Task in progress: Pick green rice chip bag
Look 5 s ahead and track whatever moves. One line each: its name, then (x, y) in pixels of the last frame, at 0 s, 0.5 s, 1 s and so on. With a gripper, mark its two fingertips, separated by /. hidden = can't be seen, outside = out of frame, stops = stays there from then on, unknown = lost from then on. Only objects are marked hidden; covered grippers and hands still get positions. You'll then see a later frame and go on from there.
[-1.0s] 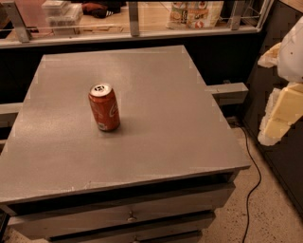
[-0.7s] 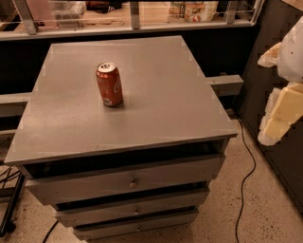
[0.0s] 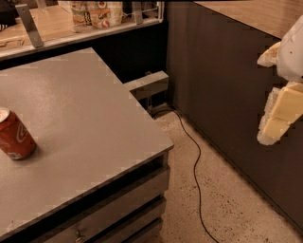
robot gripper: (267, 141)/(259, 62) (267, 141)/(260, 62) (267, 141)/(260, 62) (267, 141)/(260, 62) (267, 140)/(260, 61) (267, 140)/(260, 61) (267, 141)/(260, 62) (266, 147)/(256, 66) (262, 163)/(247, 74) (258, 179)/(238, 82) (254, 185)/(233, 84)

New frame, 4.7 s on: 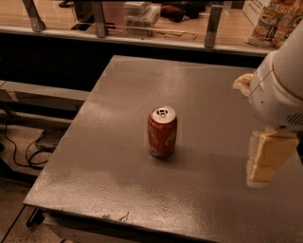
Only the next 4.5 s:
robot gripper: (256, 184)/(235, 85) (253, 186)/(232, 84) (251, 187)/(228, 82) (249, 188)/(226, 82) stops

